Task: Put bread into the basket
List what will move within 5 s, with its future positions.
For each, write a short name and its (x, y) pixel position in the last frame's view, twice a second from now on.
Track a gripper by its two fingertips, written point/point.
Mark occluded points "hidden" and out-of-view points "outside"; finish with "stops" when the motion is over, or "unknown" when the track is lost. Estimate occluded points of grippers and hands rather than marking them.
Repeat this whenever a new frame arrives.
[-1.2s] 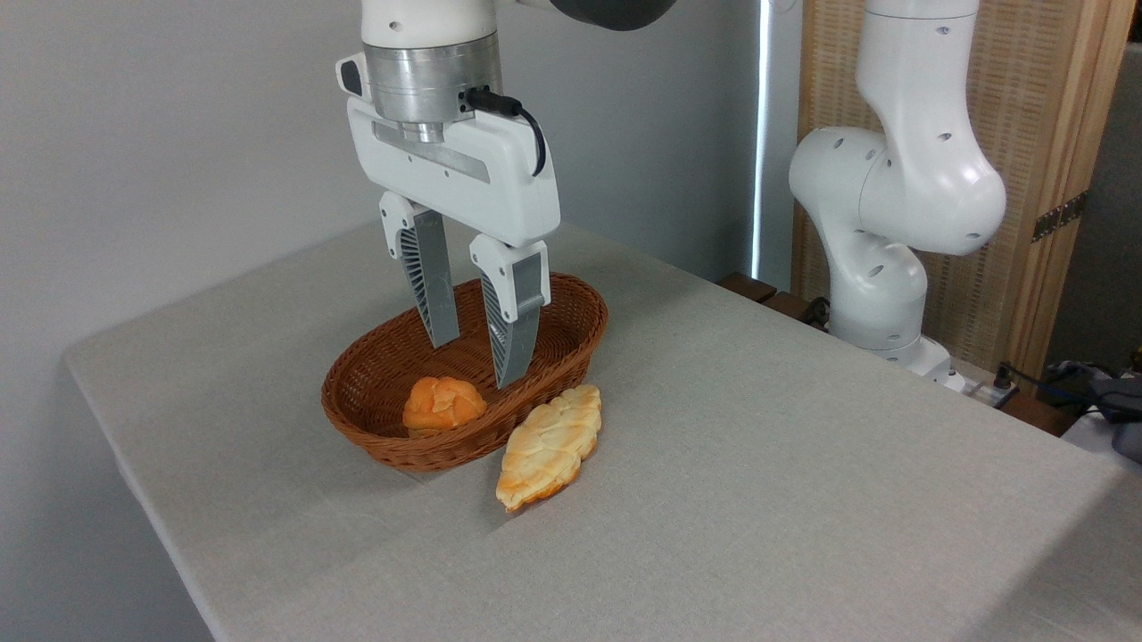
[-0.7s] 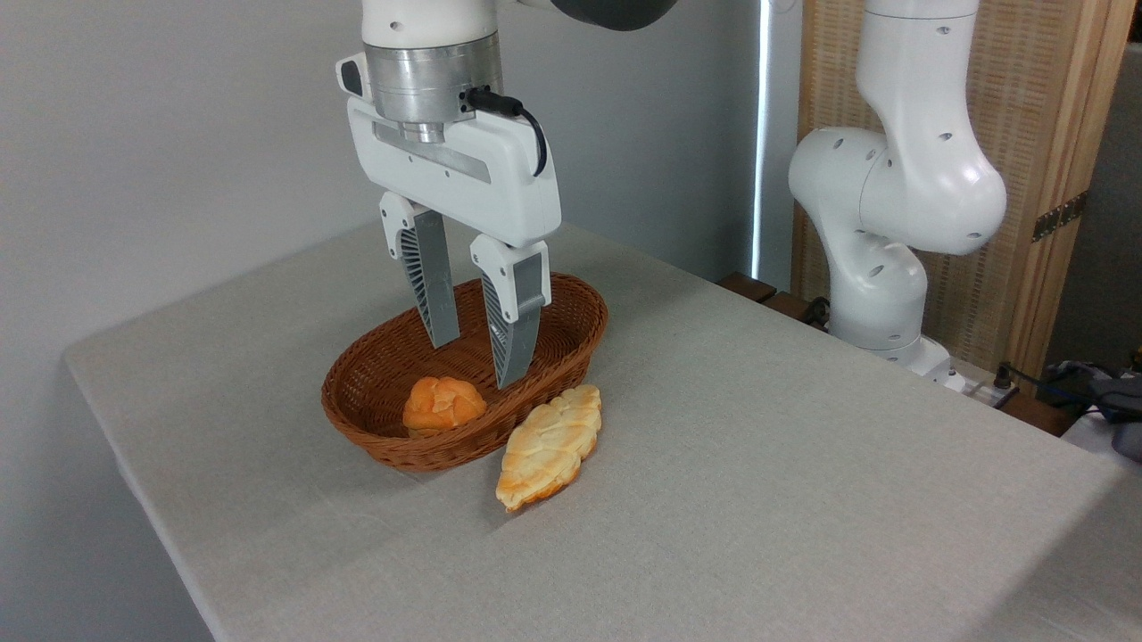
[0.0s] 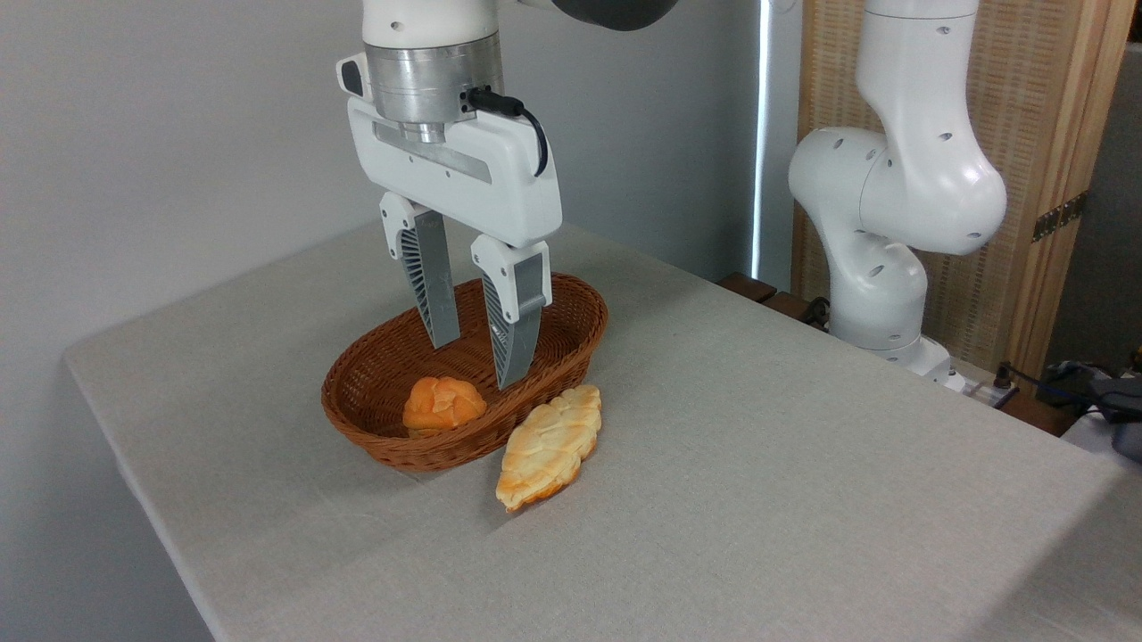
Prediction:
long yellow braided bread: (550, 446) (550, 446) (550, 446) (550, 446) (550, 446) (550, 446) (550, 447) (550, 448) (551, 448) (562, 436) (539, 358)
white gripper with grey fingers: (446, 342)/(510, 383) (455, 364)/(521, 407) (480, 427)/(553, 468) (497, 478)/(576, 518) (485, 479)/(565, 520) (482, 483)/(560, 524) (494, 491)/(556, 524) (504, 496)/(547, 519) (507, 498)/(540, 515) (511, 457)/(542, 476) (478, 355)/(507, 379)

